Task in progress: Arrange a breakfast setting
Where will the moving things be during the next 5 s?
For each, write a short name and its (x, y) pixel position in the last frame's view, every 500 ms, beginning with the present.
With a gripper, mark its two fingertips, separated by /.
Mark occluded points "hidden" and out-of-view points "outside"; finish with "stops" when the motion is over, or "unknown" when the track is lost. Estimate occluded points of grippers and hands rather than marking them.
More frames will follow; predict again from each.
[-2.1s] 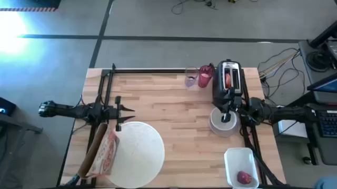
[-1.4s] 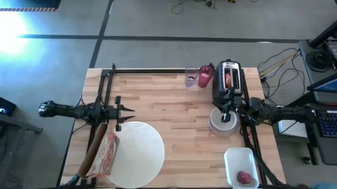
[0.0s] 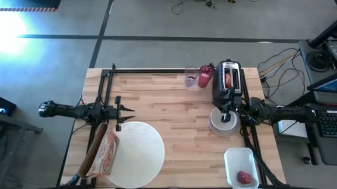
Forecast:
robot's left gripper: (135, 112)/(135, 116) (135, 112)/(135, 116) (135, 112)/(135, 116) (135, 112)/(135, 116) (135, 112)/(135, 116) (135, 111)/(135, 115) (130, 105)/(130, 109) (118, 96)/(118, 101) (125, 87)/(126, 92) (121, 106)/(122, 110) (115, 112)/(117, 115)

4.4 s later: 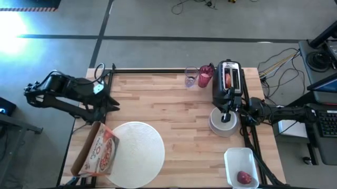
robot's left gripper: (121, 105)/(121, 109) (117, 112)/(118, 115) (114, 112)/(116, 114) (117, 114)/(120, 117) (118, 113)/(123, 120) (119, 116)/(126, 123) (120, 105)/(128, 111) (121, 107)/(129, 113) (114, 115)/(121, 119) (104, 123)/(110, 125) (97, 131)/(106, 133)

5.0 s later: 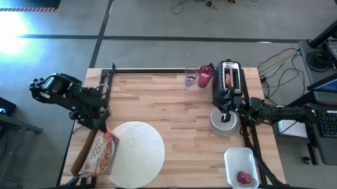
cereal box: (96, 150) (95, 149) (94, 148) (96, 149) (99, 148) (104, 142) (110, 131) (112, 121) (114, 117) stops
robot's left gripper: (97, 131)/(106, 133) (99, 135)/(109, 138) (101, 130)/(112, 134) (104, 133)/(110, 135) (110, 133)/(111, 133) (113, 126)/(113, 126) (117, 105)/(117, 105) (118, 93)/(118, 93) (120, 90)/(120, 90) (122, 93)/(122, 93) (120, 105)/(124, 106)

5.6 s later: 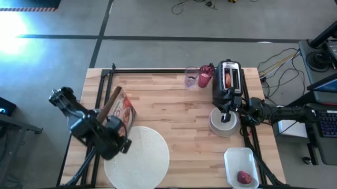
cereal box: (115, 115) (115, 115) (115, 115) (115, 115) (114, 114) (116, 112) (117, 110) (118, 109) (116, 109) (112, 104) (108, 94)
robot's left gripper: (119, 140)/(126, 143) (106, 160)/(116, 163) (102, 156)/(112, 158) (108, 143)/(117, 146) (107, 136)/(120, 140) (112, 129)/(125, 134) (117, 130)/(126, 134) (120, 131)/(124, 132) (121, 132)/(121, 132) (117, 126)/(117, 126) (114, 112)/(114, 112)

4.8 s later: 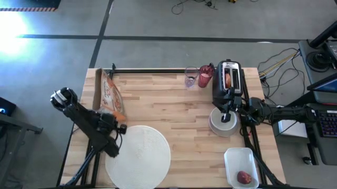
cereal box: (108, 97) (108, 88) (107, 83) (107, 77) (106, 74) stops
robot's left gripper: (115, 116)/(115, 117) (113, 109)/(114, 109) (111, 105)/(112, 105) (112, 98)/(114, 97) (108, 96)/(110, 95) (107, 95)/(109, 94) (106, 94)/(109, 93) (106, 102)/(112, 101) (124, 112)/(129, 114) (136, 136)/(140, 140) (141, 148)/(144, 153)

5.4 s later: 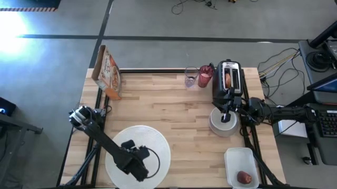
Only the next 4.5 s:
round white placemat: (138, 159) (138, 159) (139, 157) (145, 150) (151, 143) (157, 135) (161, 131) (162, 131) (165, 129) (169, 125)
robot's left gripper: (137, 155)/(139, 160) (133, 160)/(135, 166) (134, 159)/(137, 164) (142, 149)/(143, 155) (151, 136)/(152, 141) (161, 129)/(161, 134) (162, 128)/(162, 134) (151, 136)/(151, 142) (159, 135)/(159, 141) (162, 131)/(162, 136)

